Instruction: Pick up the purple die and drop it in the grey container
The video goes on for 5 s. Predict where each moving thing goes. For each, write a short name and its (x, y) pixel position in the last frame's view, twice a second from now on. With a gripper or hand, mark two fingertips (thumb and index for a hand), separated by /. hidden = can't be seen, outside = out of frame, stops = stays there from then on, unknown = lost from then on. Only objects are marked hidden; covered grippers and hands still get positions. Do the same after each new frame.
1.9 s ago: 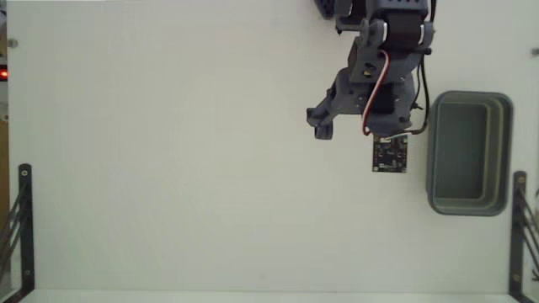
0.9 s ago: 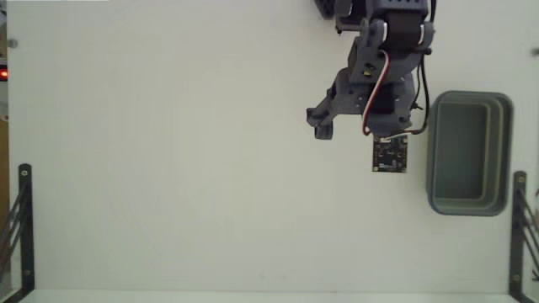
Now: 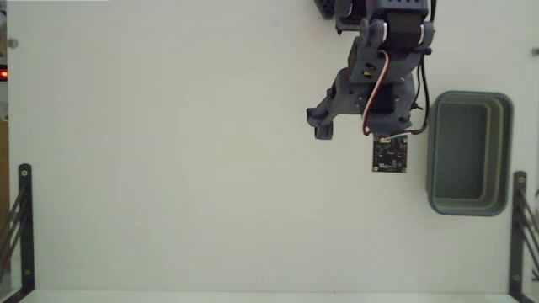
human hand: outside outside outside (251, 158)/(243, 195) (236, 108)/(220, 152) (224, 67)/(202, 118) outside outside outside outside outside

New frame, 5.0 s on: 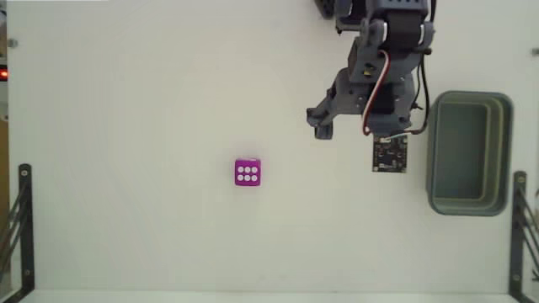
gripper: (363, 124)/(363, 55) (363, 124)/(363, 55) (363, 124)/(363, 55) (363, 124)/(363, 55) (363, 124)/(363, 55) (363, 124)/(363, 55) (363, 124)/(363, 55) (363, 124)/(363, 55) (363, 124)/(363, 55) (348, 123)/(356, 55) (330, 119)/(347, 54)

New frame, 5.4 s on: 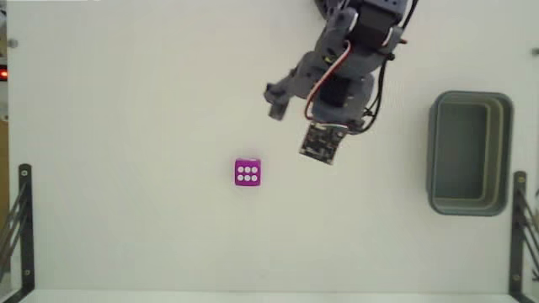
gripper: (316, 115)/(341, 52) (305, 110)/(335, 50) (300, 108)/(333, 49) (300, 108)/(333, 49) (300, 108)/(333, 49) (293, 121)/(326, 61) (280, 144)/(314, 84) (268, 166)/(302, 106) (259, 181)/(293, 120) (249, 176)/(286, 118) (249, 176)/(287, 118)

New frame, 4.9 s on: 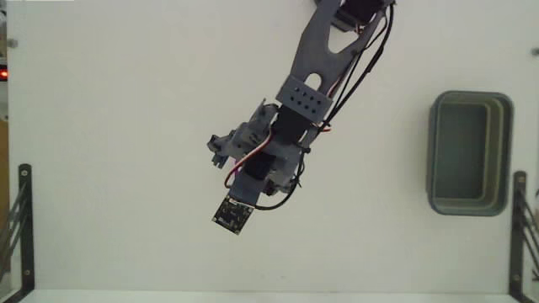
gripper: (249, 176)/(287, 118) (249, 176)/(287, 118) (247, 179)/(285, 121) (247, 180)/(284, 122) (247, 178)/(283, 122) (248, 176)/(284, 121) (248, 176)/(283, 121) (247, 177)/(283, 122) (247, 177)/(282, 123) (247, 177)/(281, 125) (247, 177)/(279, 128)

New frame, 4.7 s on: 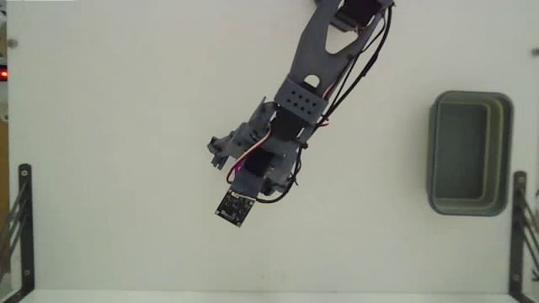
gripper: (247, 177)/(280, 126) (247, 177)/(278, 129) (247, 178)/(277, 131) (247, 178)/(275, 134) (247, 178)/(273, 137) (247, 179)/(272, 140) (246, 179)/(270, 143) (246, 179)/(268, 145) (246, 180)/(266, 148) (246, 180)/(265, 151) (246, 180)/(264, 152)

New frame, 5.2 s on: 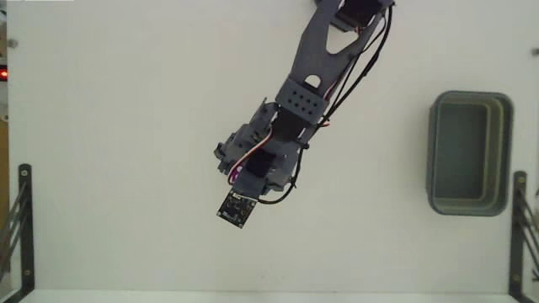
purple die: (244, 176) (244, 176) (244, 173) (243, 173) (241, 178) (240, 181) (239, 185) (255, 192) (303, 204) (361, 205) (415, 196)
gripper: (246, 180)/(264, 152) (246, 180)/(264, 152) (247, 178)/(265, 150) (246, 181)/(266, 151) (244, 186)/(265, 155) (246, 187)/(267, 154) (244, 190)/(266, 156) (258, 196)/(277, 161) (304, 211)/(315, 172) (367, 216)/(366, 176) (430, 203)/(417, 165)

